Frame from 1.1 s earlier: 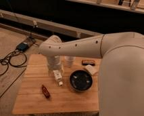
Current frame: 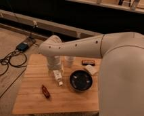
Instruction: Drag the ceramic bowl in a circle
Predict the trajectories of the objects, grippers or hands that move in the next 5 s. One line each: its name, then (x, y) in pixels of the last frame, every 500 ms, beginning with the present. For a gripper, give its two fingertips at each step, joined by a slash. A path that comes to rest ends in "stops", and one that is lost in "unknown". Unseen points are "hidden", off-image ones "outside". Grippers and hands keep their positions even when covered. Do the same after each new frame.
black ceramic bowl: (81, 81) (81, 81) (81, 81) (81, 81) (81, 81) (81, 81) (80, 82) (80, 83) (79, 86) (75, 82) (74, 85)
robot's right gripper: (50, 76)/(64, 75) (50, 76)/(64, 75) (51, 77)/(65, 75) (58, 79)/(71, 77) (61, 82)/(73, 80) (62, 85)/(75, 83) (65, 87)/(75, 85) (69, 87)/(71, 87) (67, 87)/(68, 86) (64, 82)/(65, 82) (54, 84)/(55, 83)

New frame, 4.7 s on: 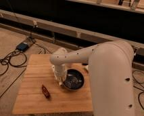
black ceramic bowl: (73, 80) (75, 88) (76, 96) (80, 101) (88, 92) (83, 82) (70, 81) (64, 89) (70, 97) (78, 97) (77, 93)
robot's right gripper: (62, 81)/(63, 81) (51, 86)/(52, 86) (53, 95)/(55, 95) (68, 97)/(69, 97) (78, 89)/(79, 89) (73, 80)/(74, 80) (58, 80)/(59, 80) (50, 90)/(51, 90) (58, 97)/(59, 97) (70, 95)/(71, 95) (75, 87)/(76, 86)

